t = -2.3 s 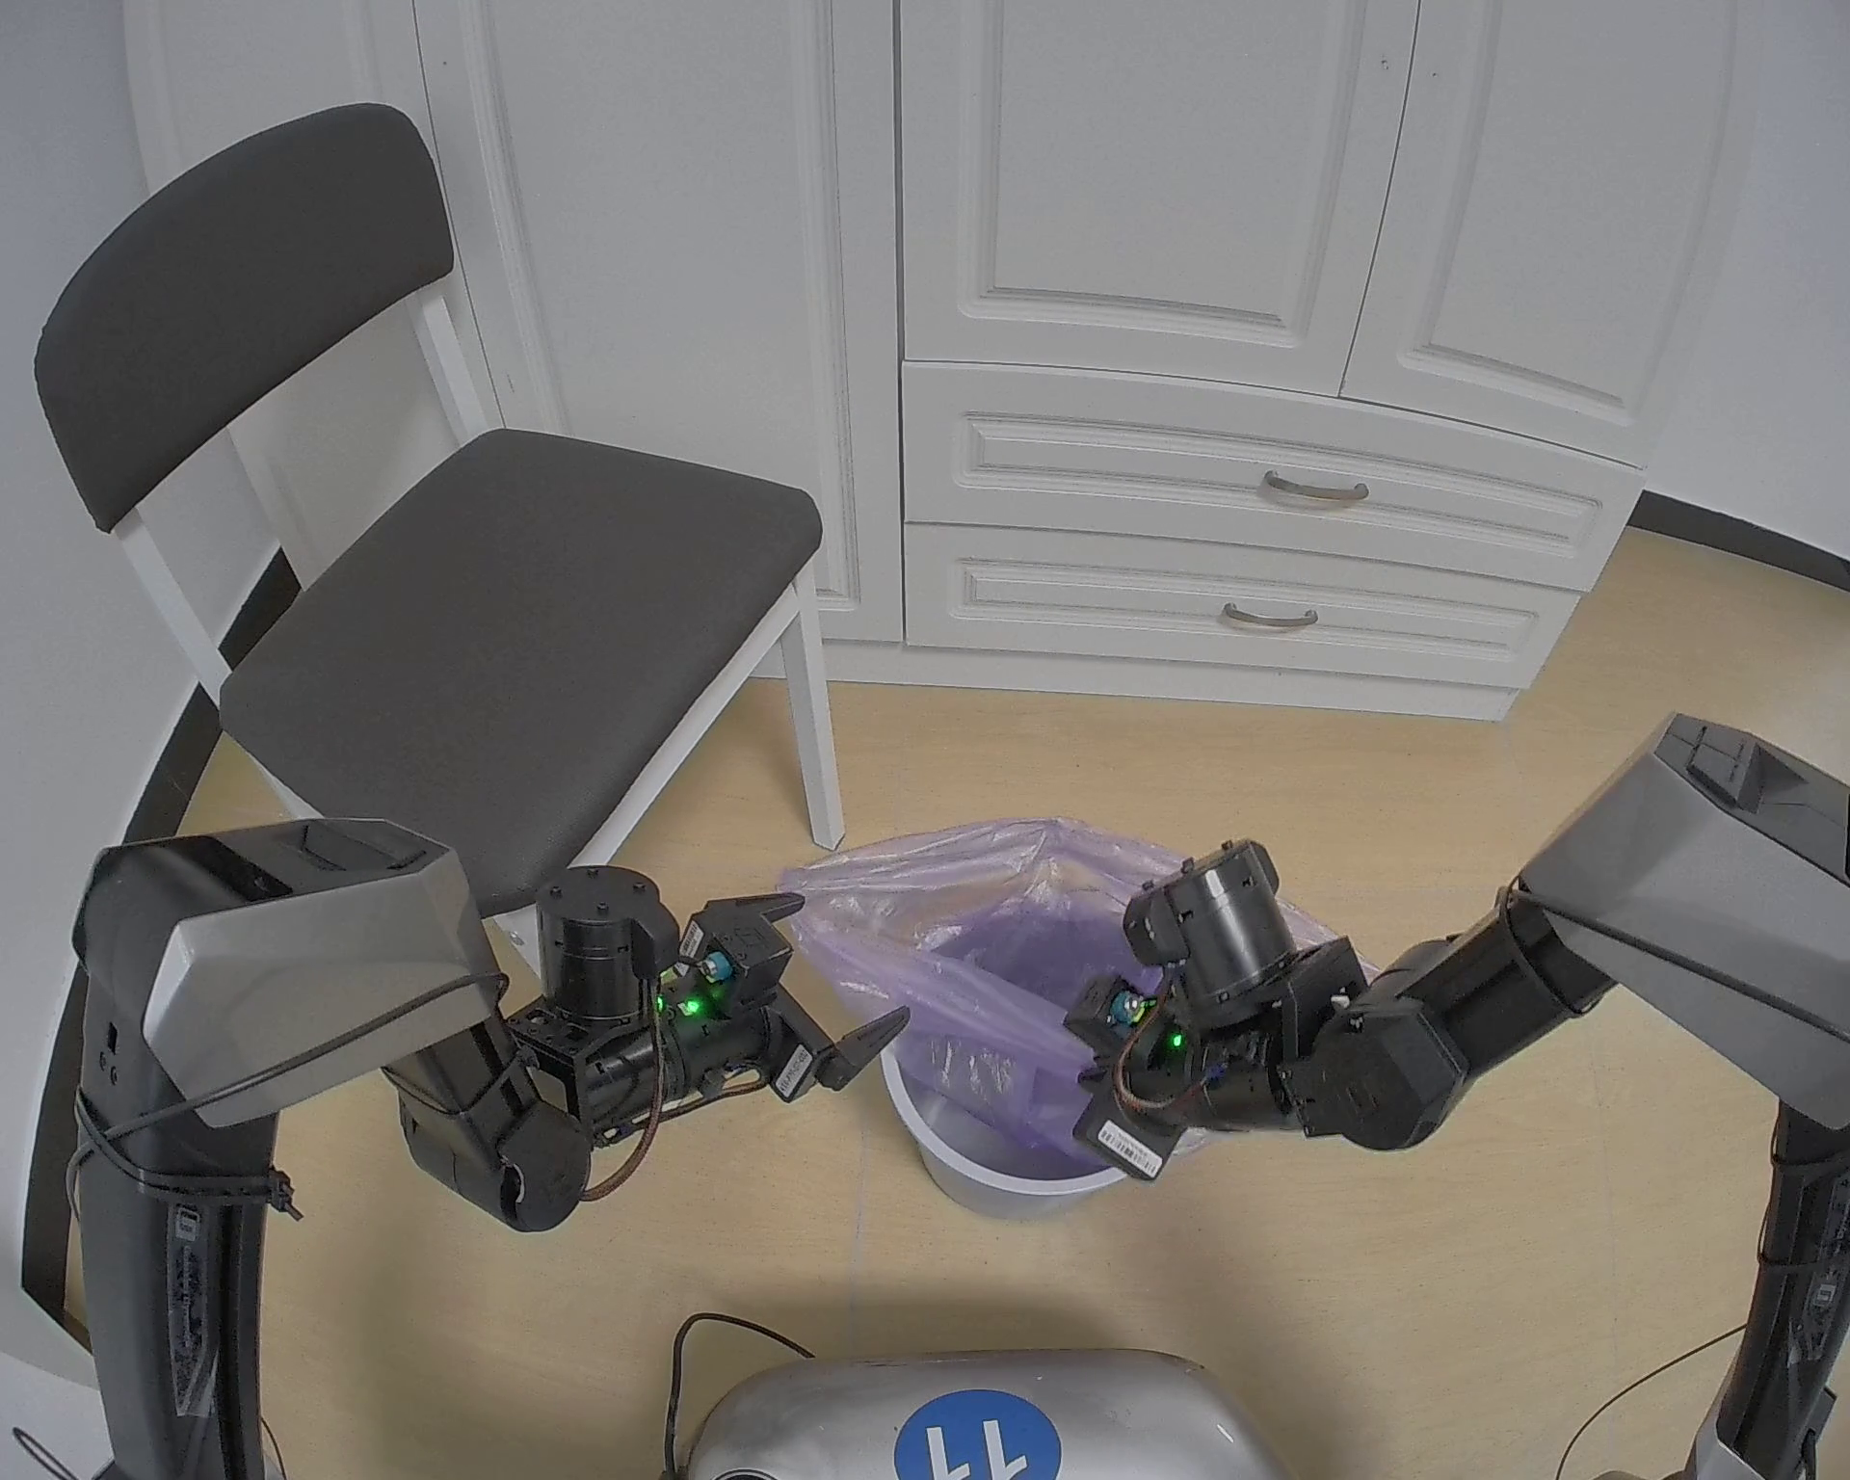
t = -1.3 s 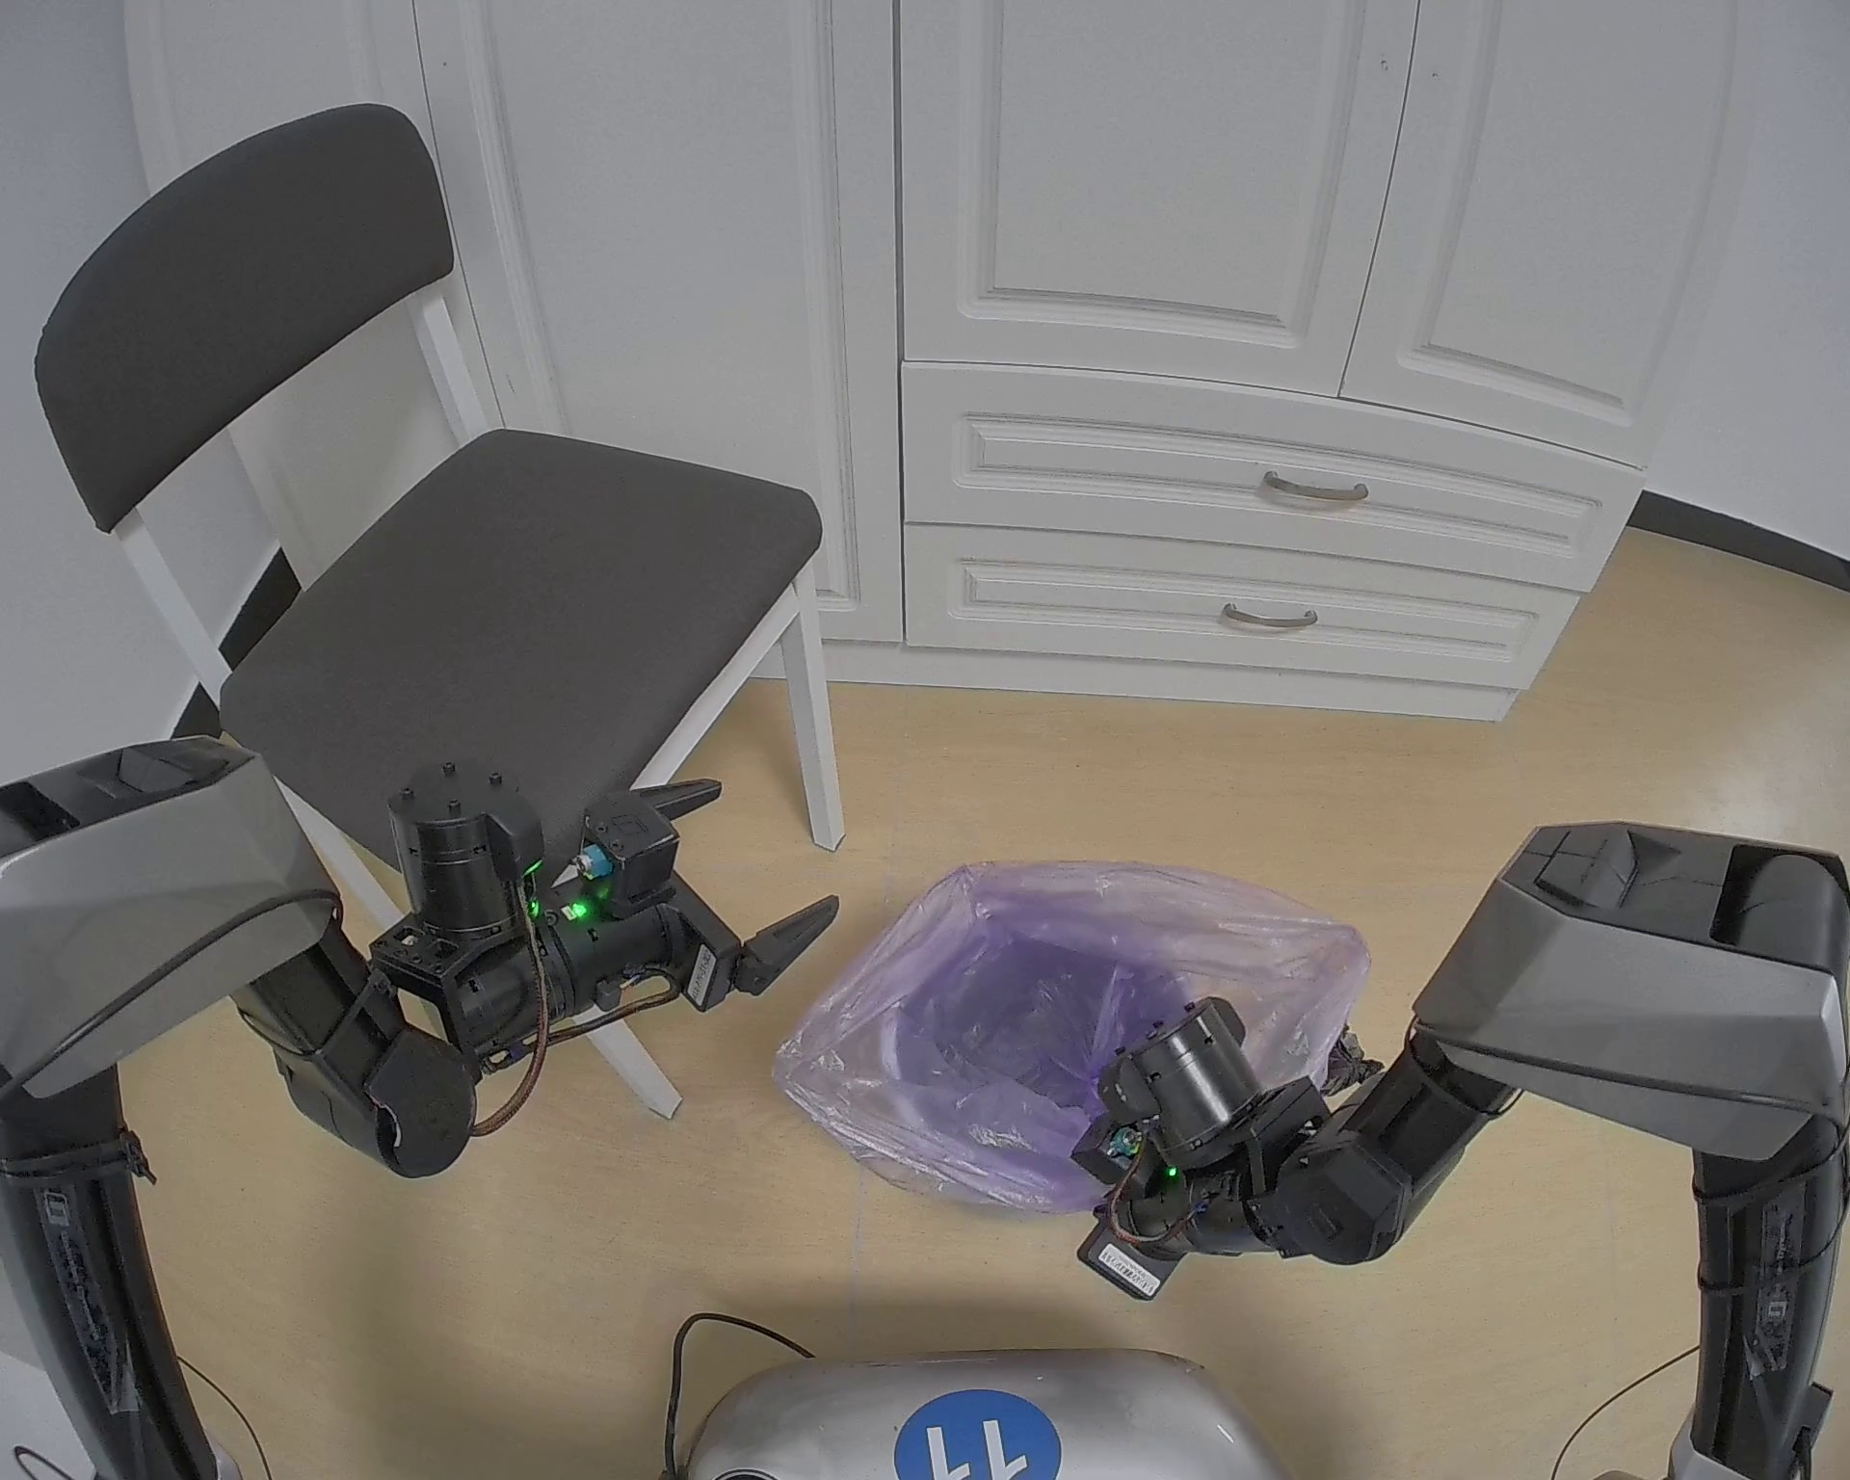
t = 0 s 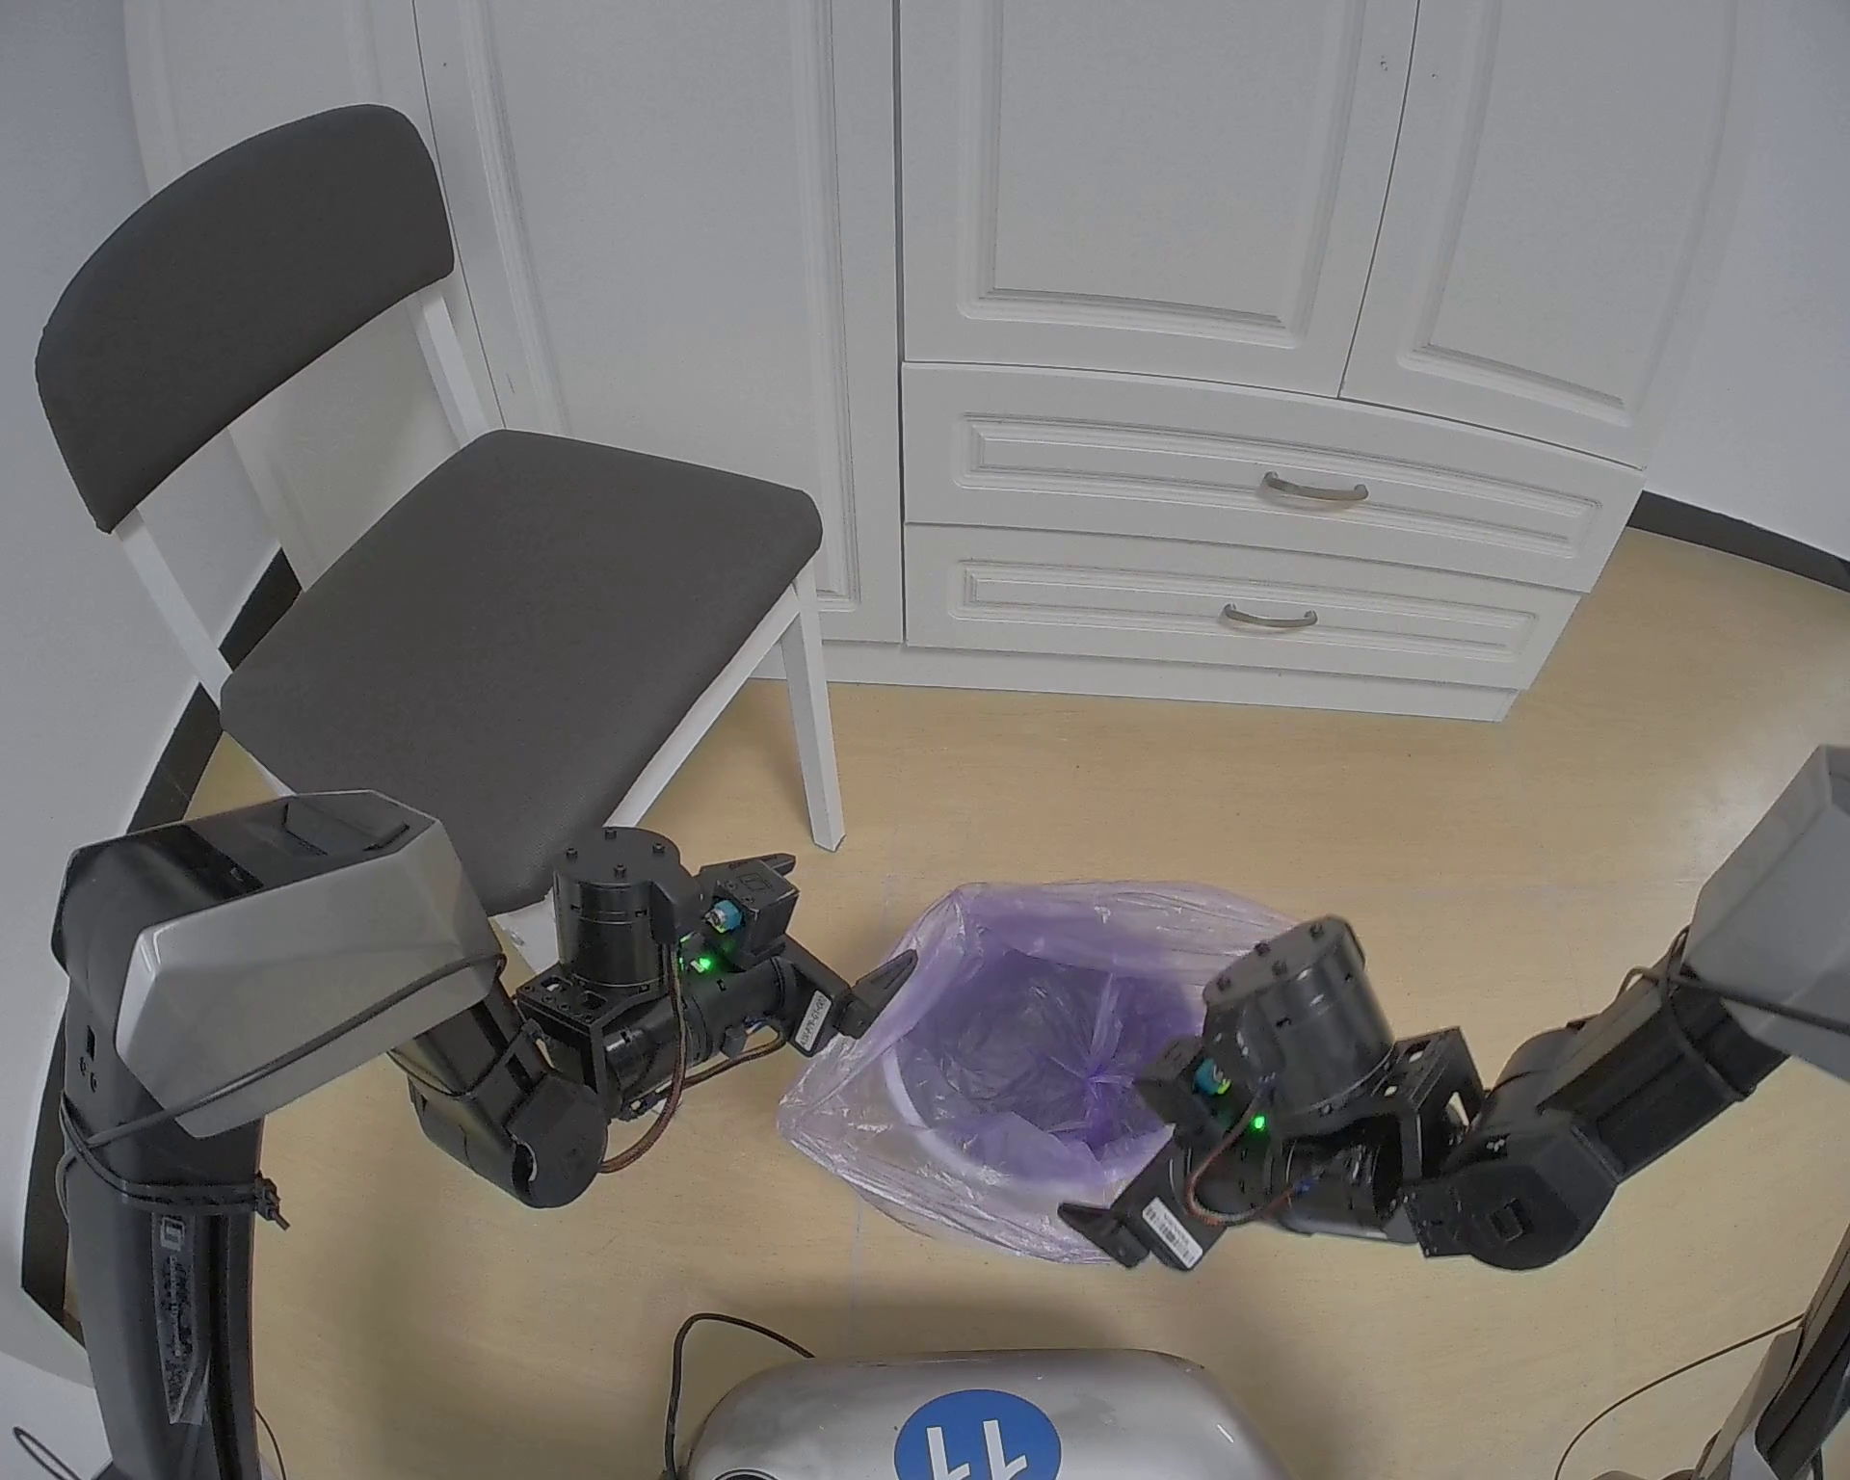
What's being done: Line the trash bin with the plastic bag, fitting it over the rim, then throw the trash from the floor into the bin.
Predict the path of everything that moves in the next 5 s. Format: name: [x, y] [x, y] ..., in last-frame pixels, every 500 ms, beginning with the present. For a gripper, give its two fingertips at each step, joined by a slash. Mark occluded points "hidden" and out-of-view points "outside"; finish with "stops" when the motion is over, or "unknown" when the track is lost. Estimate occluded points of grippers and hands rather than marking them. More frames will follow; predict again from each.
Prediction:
purple plastic bag: [1052, 1064] [1055, 1067] [1052, 1052] [1038, 1009] [1046, 1017] [1055, 1020] [1060, 1034] [1052, 1047] [1028, 1038] [1002, 996] [997, 950]
white round trash bin: [1041, 1058] [1041, 1058] [1041, 1058] [1041, 1058] [1041, 1058] [1041, 1058] [1041, 1058] [1041, 1058] [1036, 1052] [1028, 1020] [1026, 979]
robot's left gripper: [786, 863]/[904, 952] [789, 939]/[899, 1022] [736, 918]/[846, 994] [721, 877]/[836, 935] [727, 908]/[841, 963] [732, 910]/[848, 975] [771, 974]/[882, 1054] [759, 1039]/[860, 1122] [745, 1023]/[846, 1102] [741, 999]/[845, 1078] [745, 995]/[849, 1075]
robot's right gripper: [1074, 1205]/[1186, 1080] [1119, 990]/[1225, 890] [1180, 949]/[1279, 864] [1176, 873]/[1281, 807] [1197, 920]/[1297, 859] [1225, 916]/[1329, 848] [1282, 1104]/[1374, 1007] [1272, 1176]/[1359, 1080] [1201, 1173]/[1283, 1077] [1172, 1052]/[1262, 972] [1163, 936]/[1264, 883]

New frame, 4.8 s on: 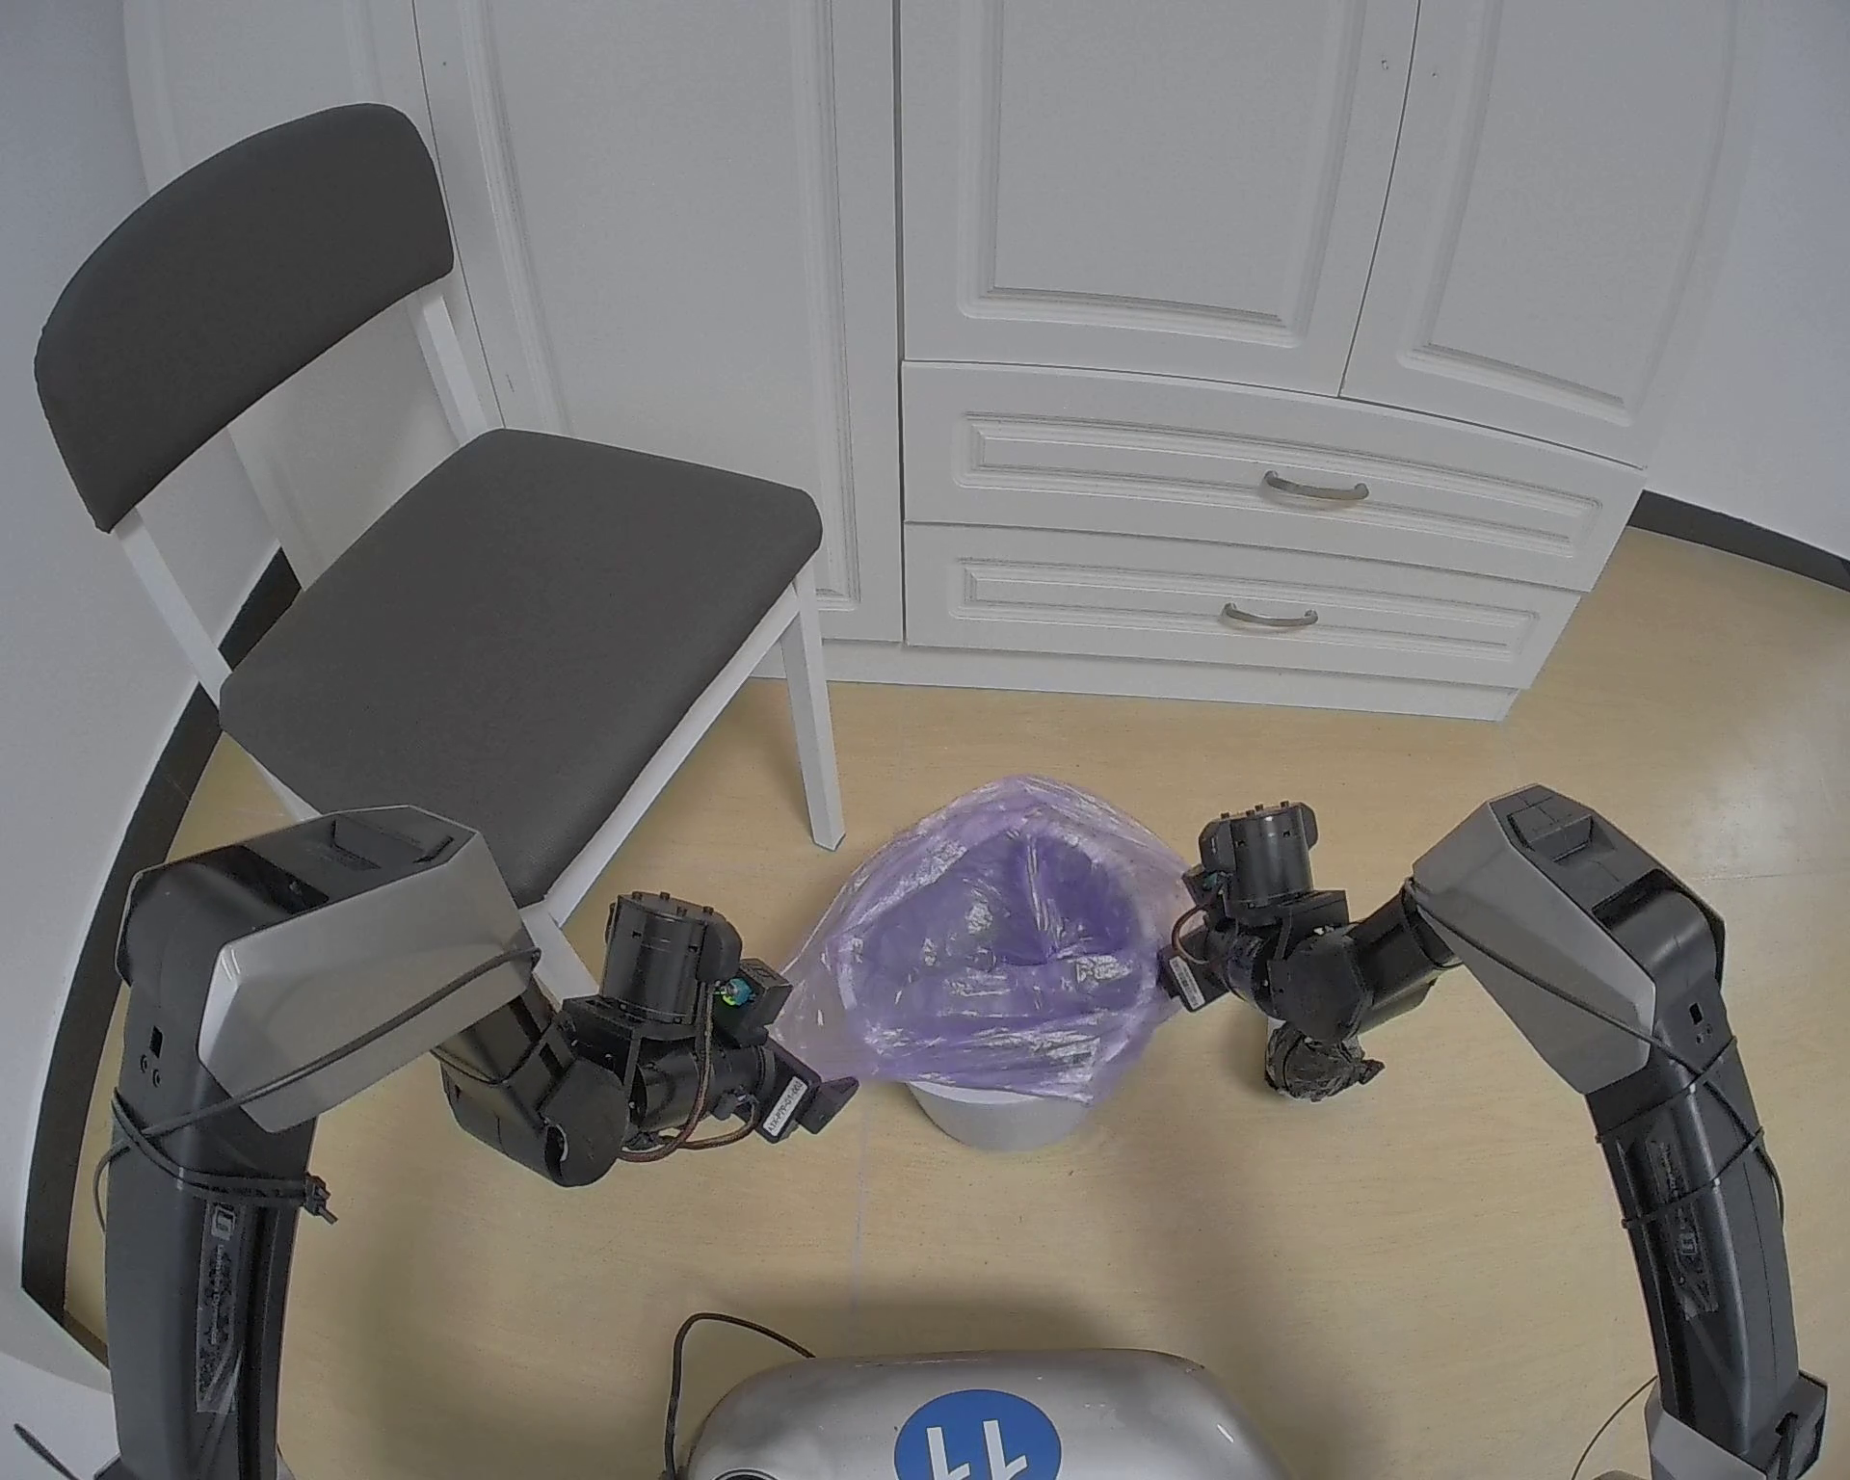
purple plastic bag: [991, 951] [1005, 949] [1012, 954] [1012, 957] [1012, 957] [1014, 968] stops
robot's left gripper: [743, 999]/[846, 1078] [748, 995]/[852, 1077] [756, 977]/[862, 1067] [757, 958]/[863, 1053] [756, 953]/[862, 1048] [754, 945]/[862, 1041] [755, 946]/[863, 1041] [761, 930]/[871, 1021] [733, 872]/[851, 941] [739, 843]/[861, 899] [792, 814]/[911, 866]
robot's right gripper: [1161, 961]/[1260, 900] [1207, 940]/[1307, 877] [1146, 978]/[1249, 879] [1086, 1115]/[1160, 992] [1057, 1086]/[1126, 981] [1129, 1079]/[1132, 1072] [1100, 1191]/[1103, 1184] [1053, 1197]/[1081, 1156] [1106, 1119]/[1221, 1006] [1165, 950]/[1284, 906] [1175, 896]/[1284, 884]

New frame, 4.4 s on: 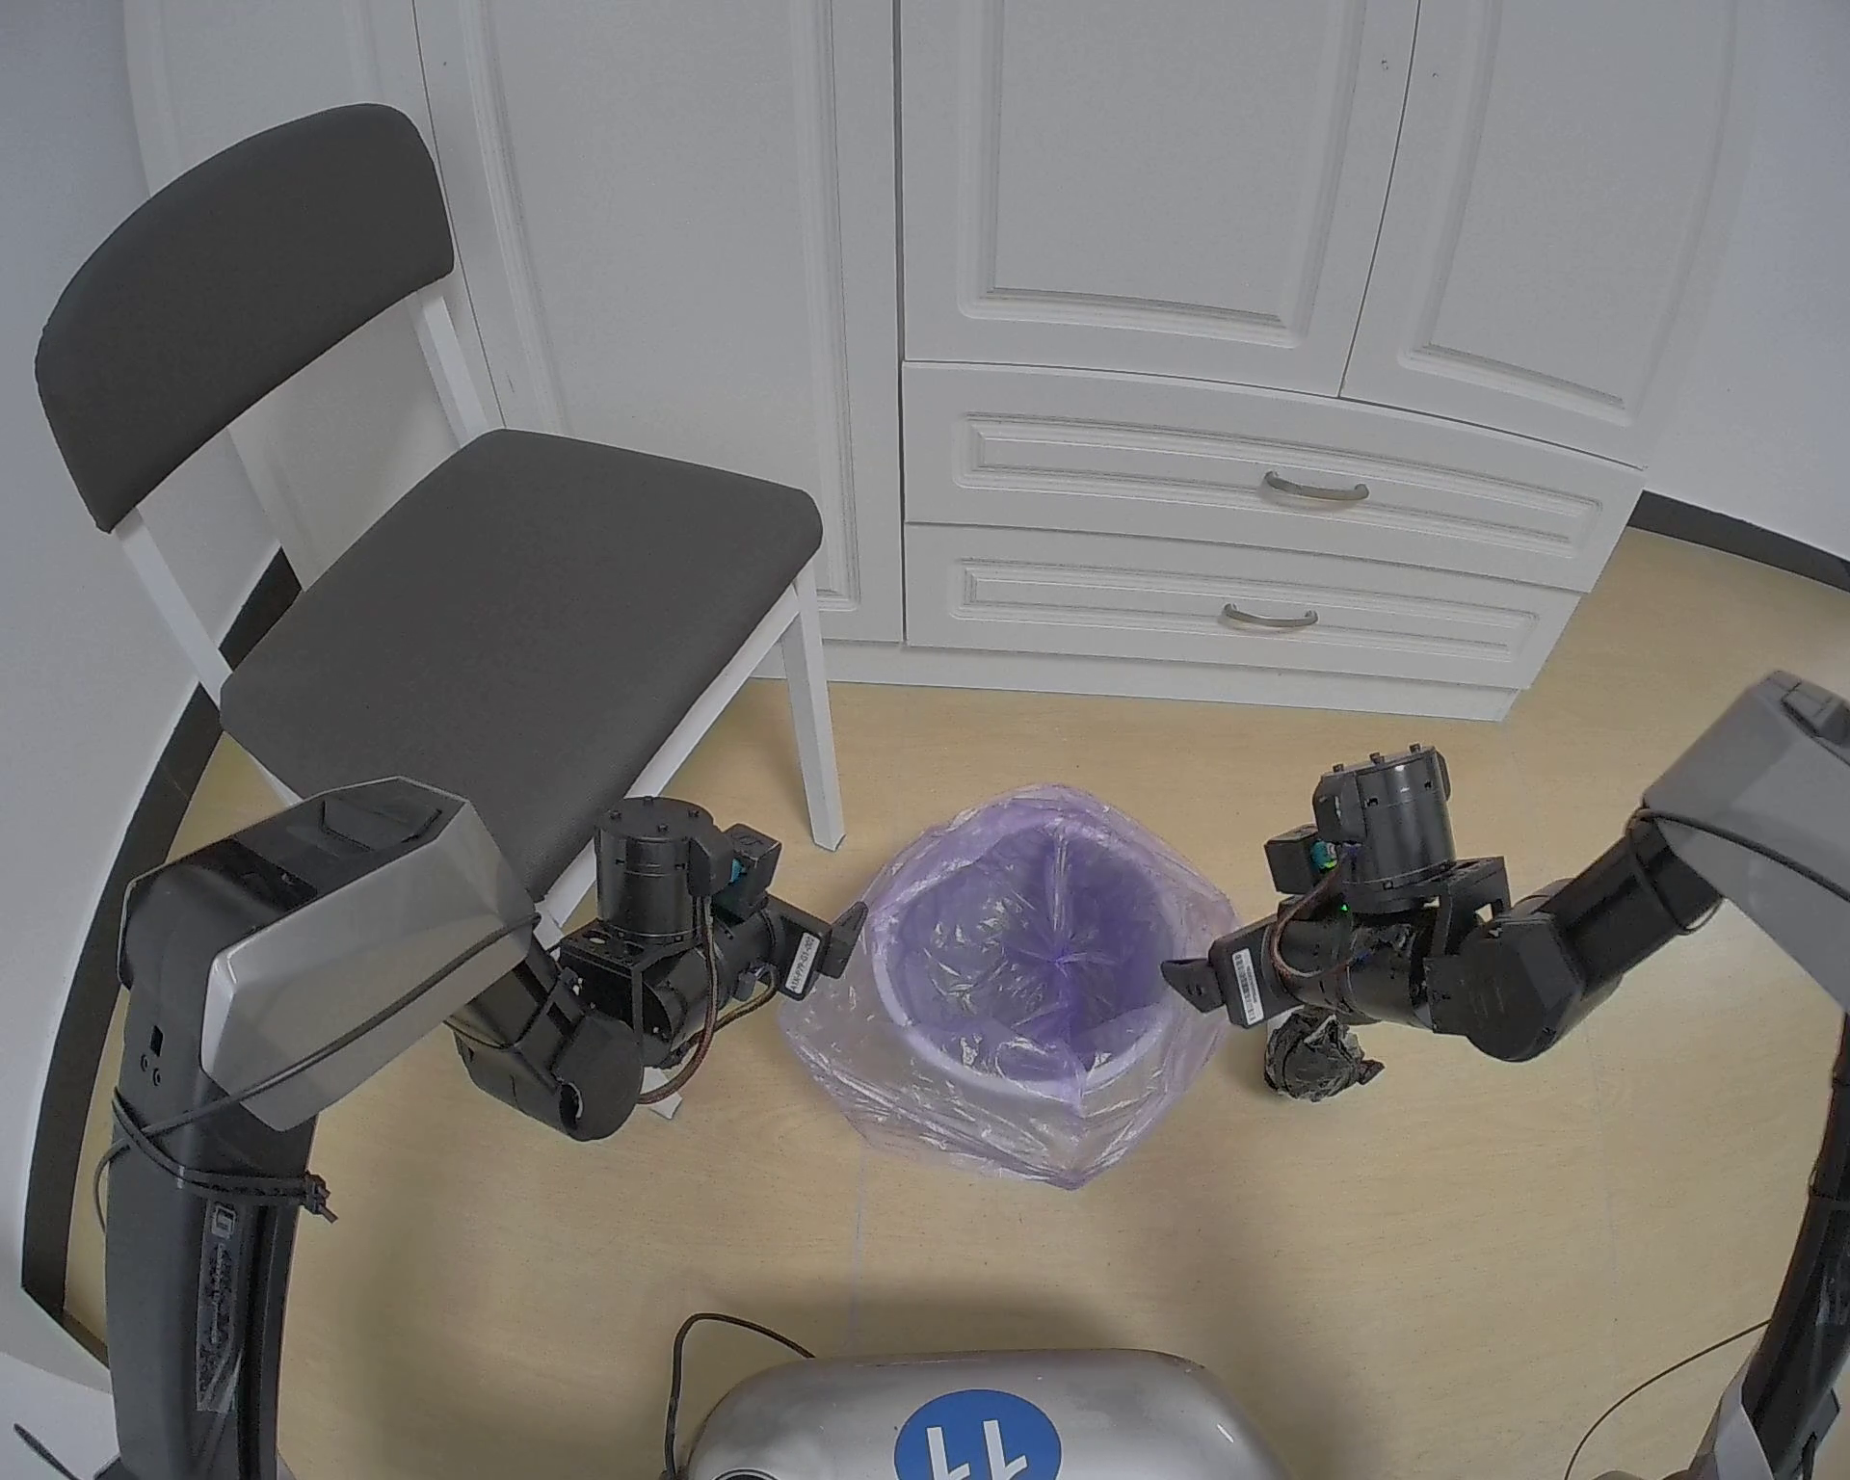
robot's left gripper: [732, 844]/[854, 903] [777, 814]/[897, 866] [819, 815]/[935, 867] [793, 818]/[907, 865] [769, 786]/[884, 828] [764, 802]/[876, 840] [759, 852]/[869, 885] [764, 838]/[877, 861] [762, 824]/[875, 846] [763, 832]/[876, 855] [750, 884]/[859, 907]
robot's right gripper: [1172, 968]/[1292, 914] [1171, 897]/[1282, 884] [1190, 892]/[1297, 883] [1212, 857]/[1320, 852] [1218, 856]/[1326, 852] [1233, 903]/[1334, 900] [1214, 970]/[1313, 963] [1217, 929]/[1317, 929] [1242, 856]/[1343, 866] [1197, 919]/[1297, 923] [1184, 985]/[1281, 986]

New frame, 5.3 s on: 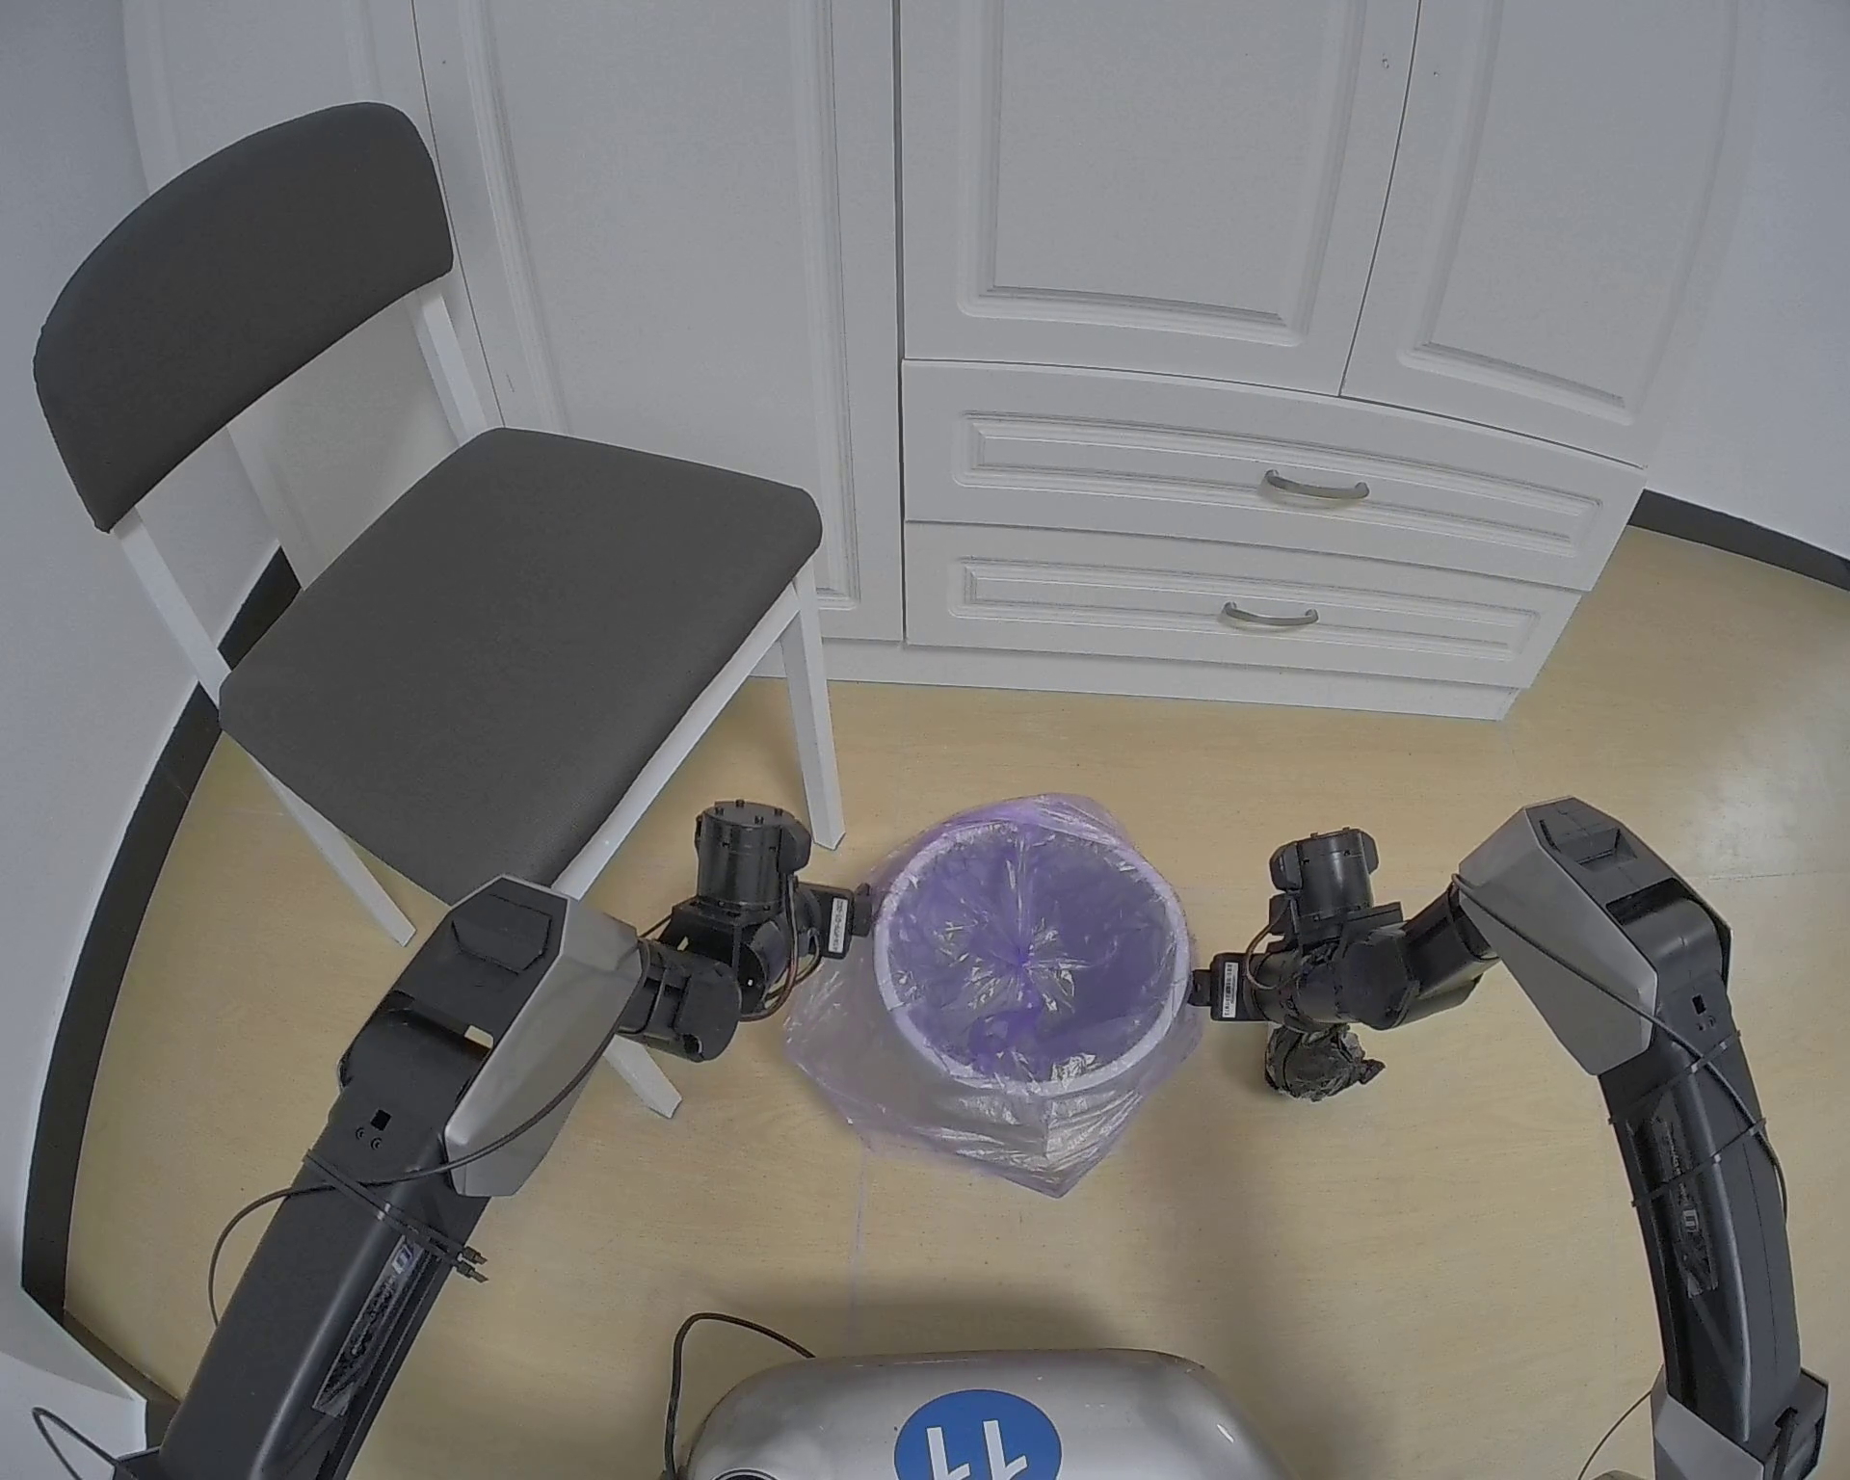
robot's left gripper: [750, 868]/[860, 885] [741, 867]/[861, 886] [669, 995]/[783, 1044] [718, 931]/[817, 990] [749, 954]/[832, 1022] [775, 940]/[860, 1006] [732, 890]/[829, 940] [747, 879]/[847, 925] [749, 884]/[850, 930] [745, 882]/[846, 928] [717, 903]/[810, 975]
robot's right gripper: [1185, 991]/[1282, 992] [1195, 960]/[1297, 960] [1207, 953]/[1310, 948] [1215, 949]/[1318, 943] [1213, 937]/[1314, 934] [1162, 971]/[1261, 974] [1194, 1041]/[1294, 1015] [1221, 897]/[1322, 898] [1161, 935]/[1259, 946] [1167, 978]/[1263, 980] [1223, 953]/[1325, 949]

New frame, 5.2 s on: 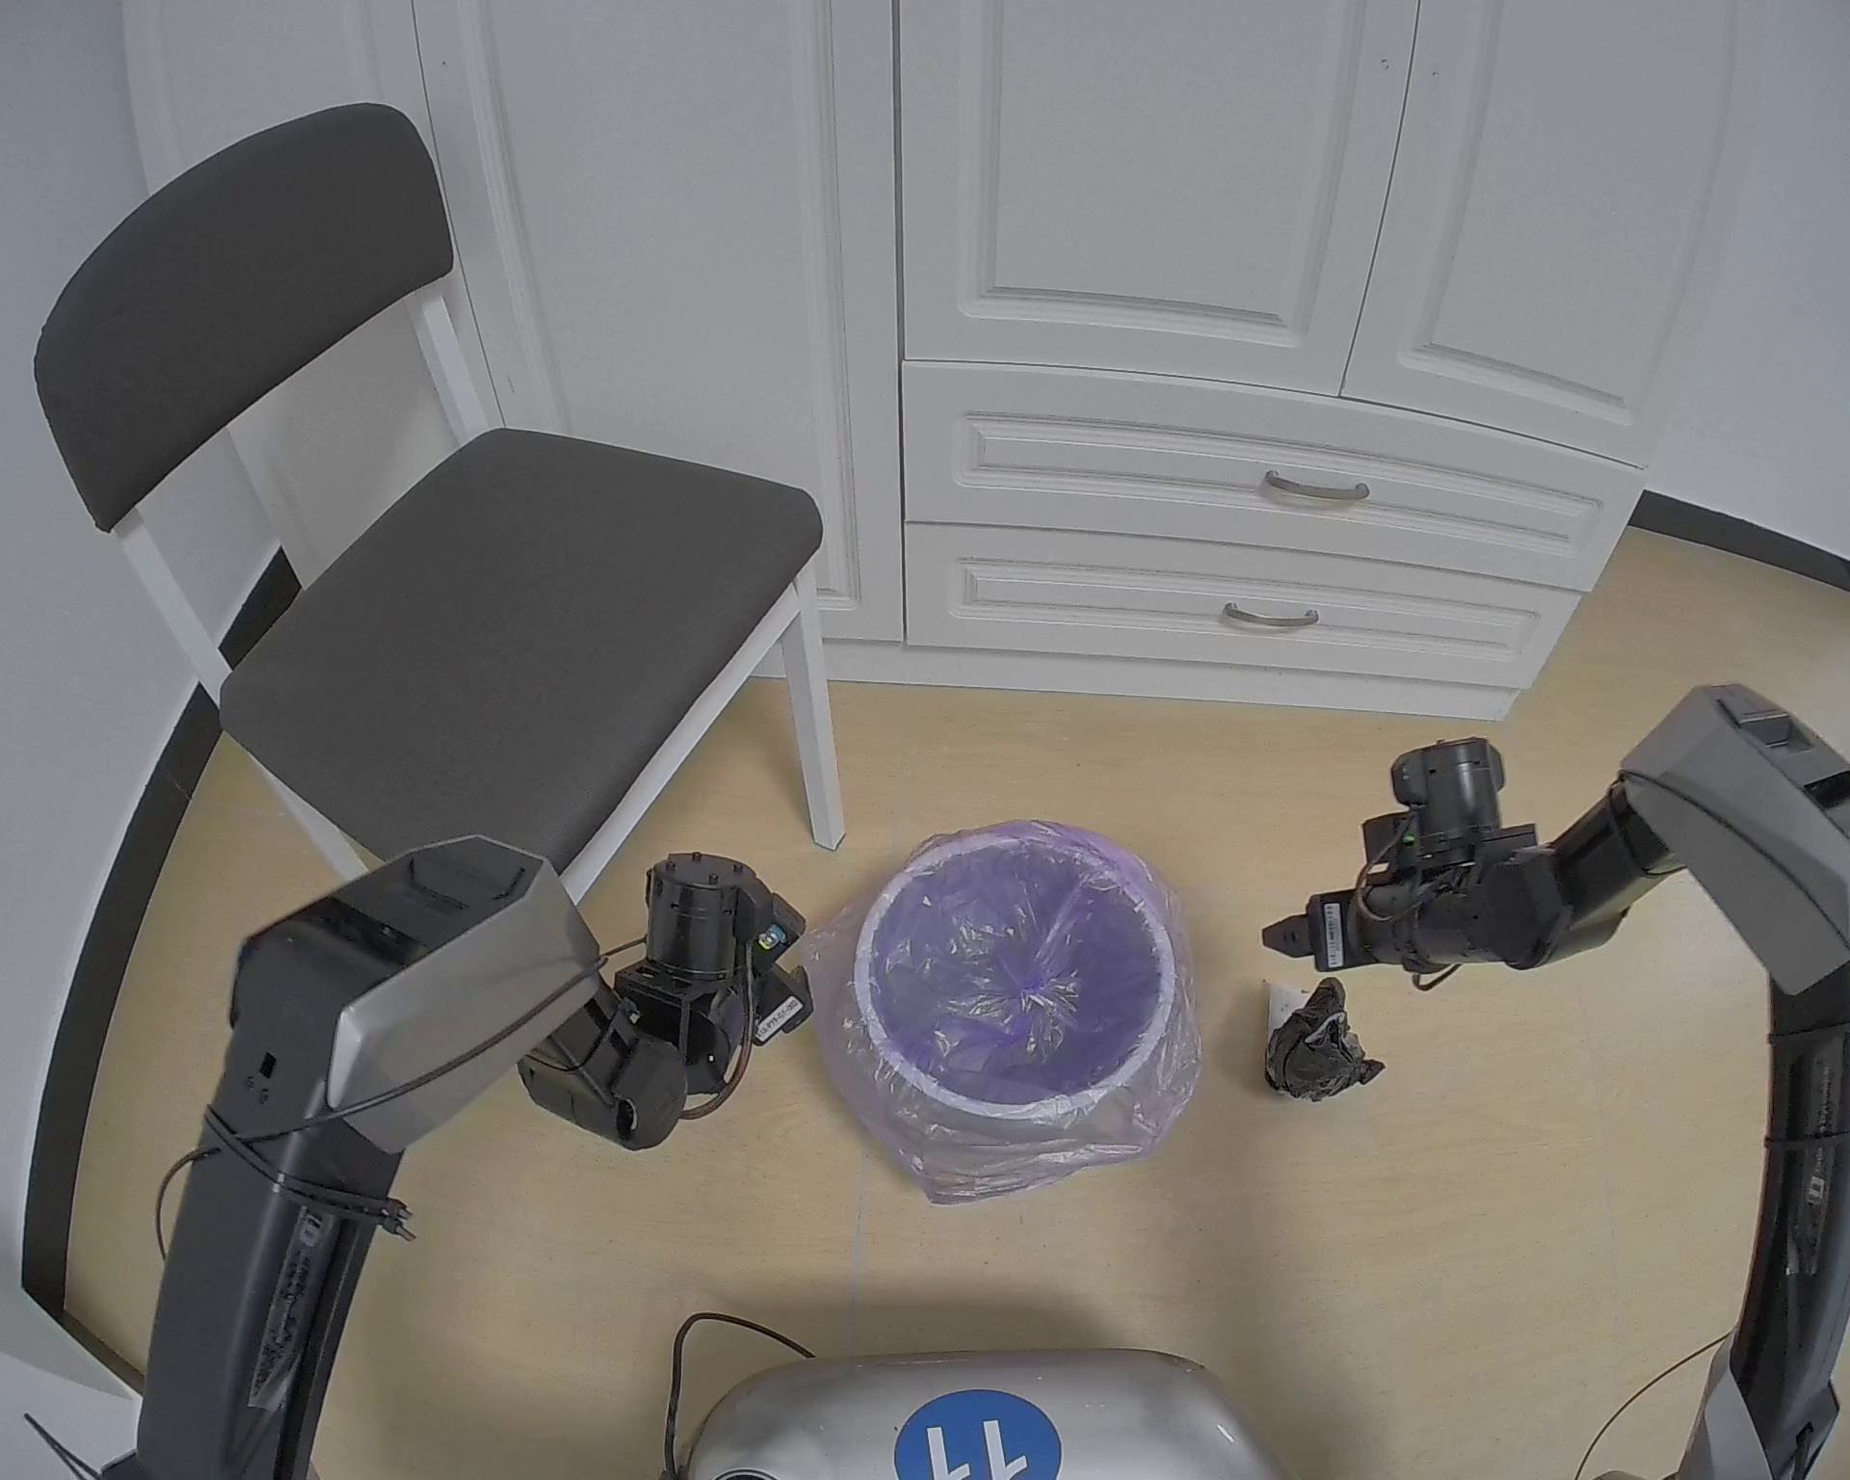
crumpled black and white wrapper: [1321, 1044] [1321, 1044] [1321, 1044] [1321, 1044] [1321, 1044] [1321, 1044] [1321, 1044] [1321, 1044] [1321, 1044] [1329, 1044] [1372, 933]
robot's left gripper: [702, 883]/[793, 968] [731, 848]/[860, 941] [692, 820]/[865, 898] [594, 835]/[777, 886] [493, 825]/[678, 859] [442, 808]/[628, 840] [413, 797]/[598, 829] [414, 802]/[599, 837] [434, 811]/[621, 849] stops
robot's right gripper: [1275, 937]/[1379, 919] [1382, 920]/[1486, 893] [1354, 951]/[1450, 936] [1278, 1001]/[1366, 988] [1283, 1020]/[1343, 1013] [1391, 870]/[1396, 870] [1360, 875]/[1453, 855] [1284, 979]/[1371, 965] [1268, 1025]/[1350, 1013] [1310, 1029]/[1315, 1028] [1359, 916]/[1365, 915]

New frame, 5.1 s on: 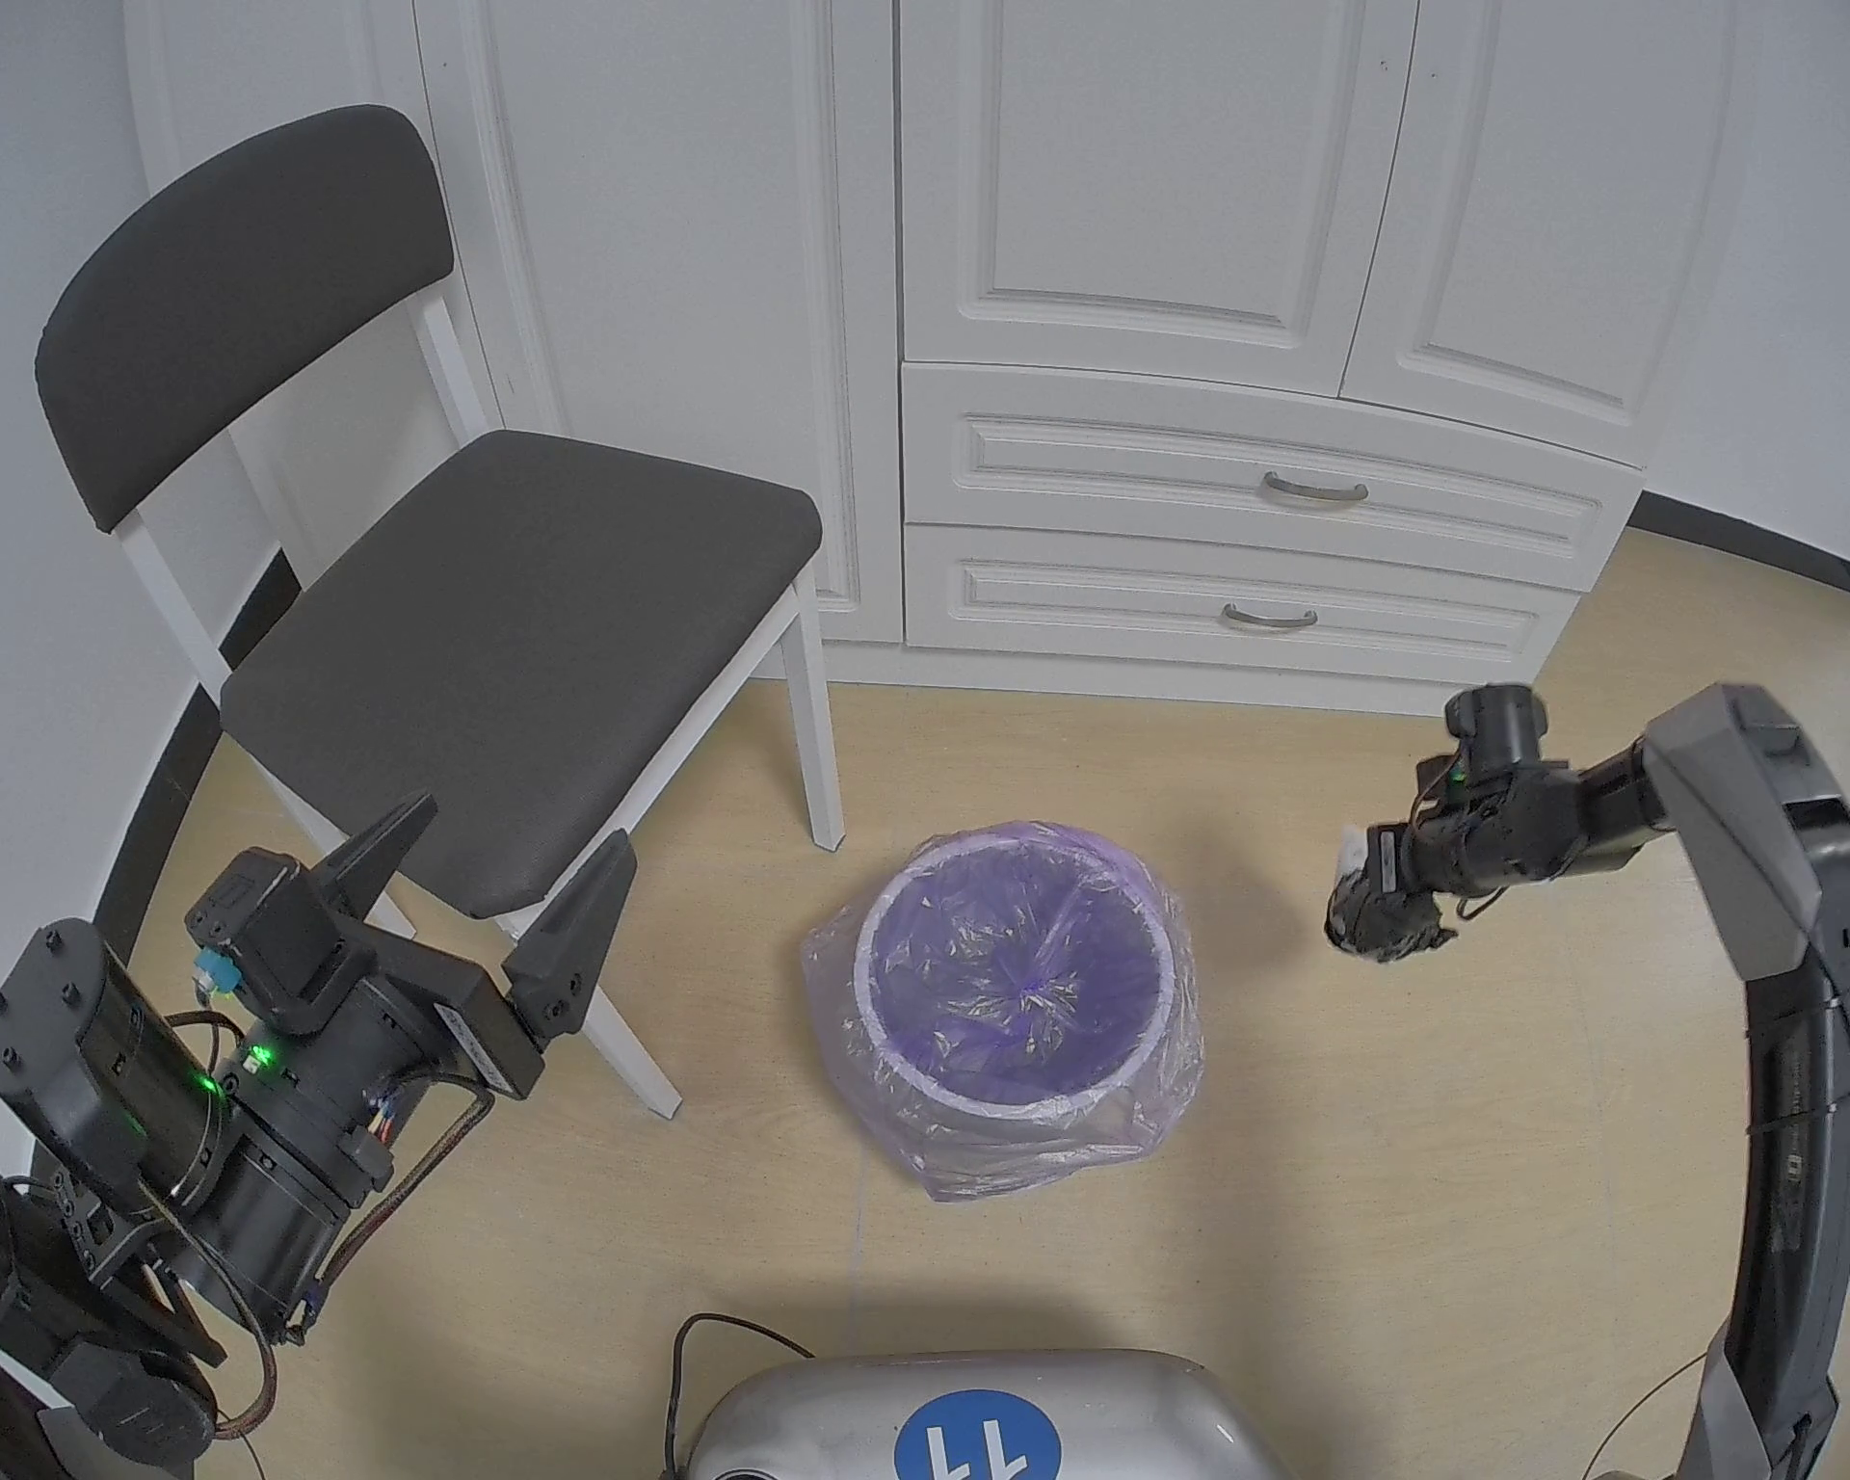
crumpled black and white wrapper: [1385, 896] [1318, 786] [1124, 824] [1046, 948] [1035, 980] [1000, 965] [1035, 1006] [1035, 977] [1021, 1000] [1006, 1017] [1006, 1017]
robot's left gripper: [426, 803]/[613, 840] [411, 786]/[599, 821] [416, 779]/[610, 826] [415, 782]/[611, 835] [418, 788]/[614, 842] [420, 788]/[617, 842] [420, 789]/[617, 843] [419, 787]/[615, 841] [418, 789]/[614, 843] [420, 793]/[616, 848] [374, 785]/[561, 826]
robot's right gripper: [1376, 867]/[1382, 866] [1322, 746]/[1329, 746] [1129, 778]/[1137, 780] [1046, 906]/[1054, 908] [1020, 951]/[1026, 953] [1004, 909]/[1010, 911] [1024, 972]/[1031, 974] [1032, 938]/[1038, 940] [1006, 945]/[1062, 955] [999, 912]/[1109, 927] [1120, 838]/[1244, 829]

